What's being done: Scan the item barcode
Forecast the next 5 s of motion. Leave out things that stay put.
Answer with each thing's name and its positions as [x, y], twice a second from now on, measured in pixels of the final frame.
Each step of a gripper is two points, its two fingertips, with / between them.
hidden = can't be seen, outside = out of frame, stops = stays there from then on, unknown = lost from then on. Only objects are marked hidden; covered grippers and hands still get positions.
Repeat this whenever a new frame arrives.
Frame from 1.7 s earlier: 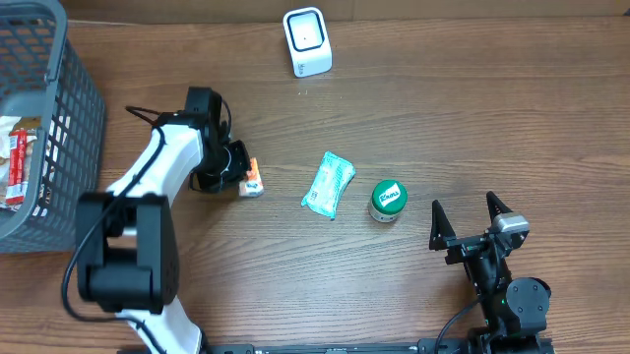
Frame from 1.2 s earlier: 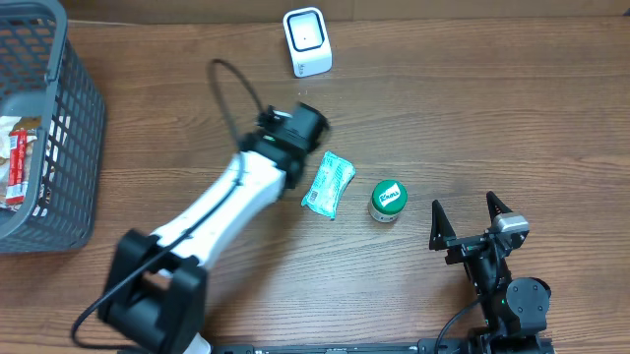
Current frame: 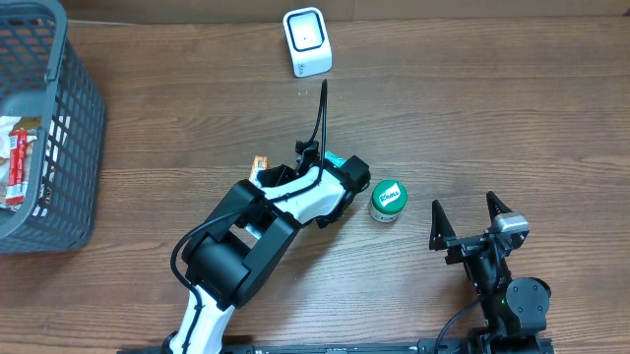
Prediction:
small orange box: [259, 177] [259, 177] [259, 177] [259, 177] hidden hidden hidden hidden [263, 179] [266, 181] [272, 183]
robot's left gripper: [260, 176]/[261, 176] [254, 171]/[271, 178] [236, 166]/[277, 174] [245, 171]/[281, 177] [251, 180]/[278, 185] [254, 184]/[275, 187] [257, 183]/[273, 186] [255, 187]/[274, 190] [258, 176]/[269, 178] [267, 180]/[276, 181] [270, 183]/[280, 183]

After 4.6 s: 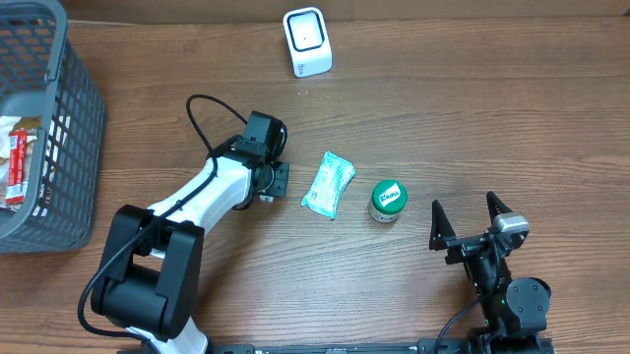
small orange box: [267, 181] [274, 183] [287, 188] [306, 196] [312, 197] [315, 190] [317, 182] stops
teal packet: [328, 185] [328, 185] [330, 185] [335, 187] [342, 188] stops
robot's left gripper: [267, 180]/[276, 182] [271, 183]/[281, 184] [284, 188]/[294, 188] [307, 197]/[316, 198] [310, 194]/[318, 195] [313, 181]/[321, 180] [315, 178]/[322, 177] [315, 178]/[321, 178] [303, 182]/[328, 181] [288, 126]/[324, 127] [58, 10]/outside

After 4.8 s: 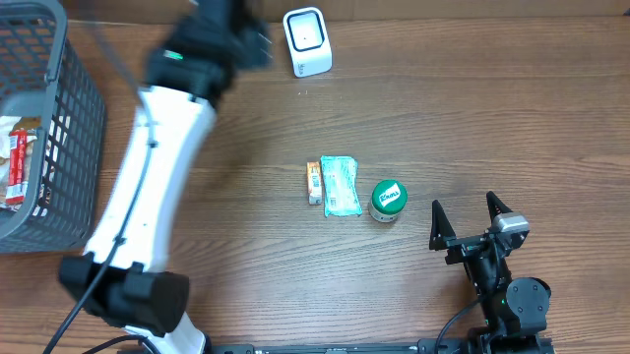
beige and brown snack pouch: [14, 163] [14, 163] [14, 163] [14, 163] [14, 163] [14, 164] [14, 164] [14, 148] [5, 127] [3, 101] [22, 84]
red stick sachet: [16, 167] [16, 167] [16, 167] [16, 167] [16, 167] hidden hidden [12, 153] [5, 138] [3, 115] [23, 101]
robot's left gripper: [174, 37]/[233, 31] outside/[38, 28] outside outside/[35, 135] [15, 177]/[61, 163] [28, 185]/[65, 173] [43, 182]/[52, 179] [34, 162]/[36, 161] [8, 137]/[9, 136] outside [37, 70]/[38, 69]

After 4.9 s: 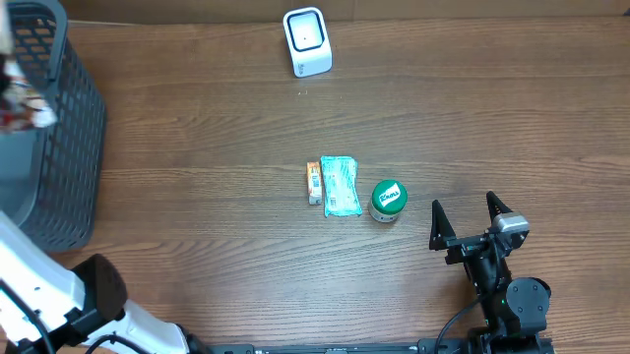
beige and brown snack pouch: [6, 79] [87, 108] [167, 136] [248, 165] [249, 180] [250, 189] stops
red stick sachet: [6, 96] [90, 121] [173, 145] [257, 169] [258, 179] [258, 186] [256, 190] [252, 194] [246, 192] [239, 190] [237, 189]
robot's left gripper: [5, 67]/[7, 66] [156, 75]/[157, 75] [235, 130]/[236, 130] [254, 167]/[256, 167] [251, 186]/[262, 184] [243, 190]/[271, 187] [248, 195]/[263, 194] [246, 203]/[260, 201] [243, 205]/[258, 204] [237, 195]/[255, 194] [229, 196]/[246, 195]

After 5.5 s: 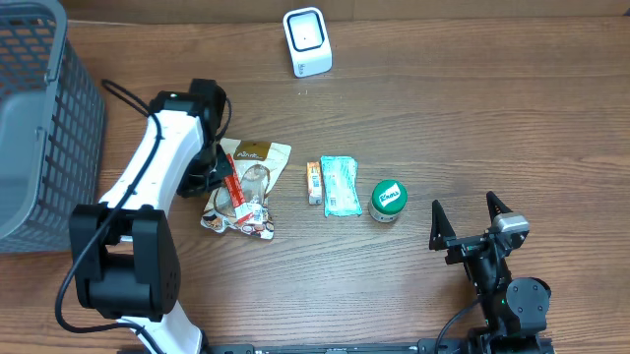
red stick sachet: [235, 188] [235, 188] [234, 188] [233, 189] [233, 190] [228, 185] [223, 181] [217, 177] [210, 176] stops
robot's left gripper: [204, 194]/[205, 193] [203, 195]/[203, 195] [214, 210]/[214, 210] [215, 187]/[231, 181] [225, 196]/[239, 190] [227, 198]/[239, 192] [226, 196]/[237, 191] [199, 199]/[224, 180] [165, 201]/[203, 174] [157, 201]/[197, 178] [156, 201]/[197, 178]

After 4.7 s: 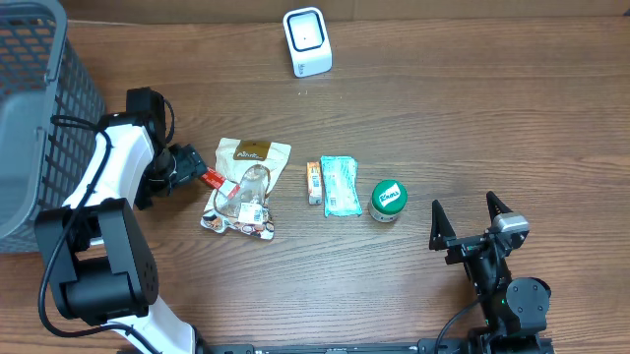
robot's right gripper: [436, 202]/[487, 193] [436, 203]/[486, 193] [445, 202]/[496, 195] [514, 203]/[572, 208] [505, 174]/[566, 195] [465, 98]/[518, 121] [428, 121]/[471, 147] [385, 157]/[427, 182] [374, 174]/[417, 197] [374, 193]/[411, 214] [377, 195]/[409, 210]

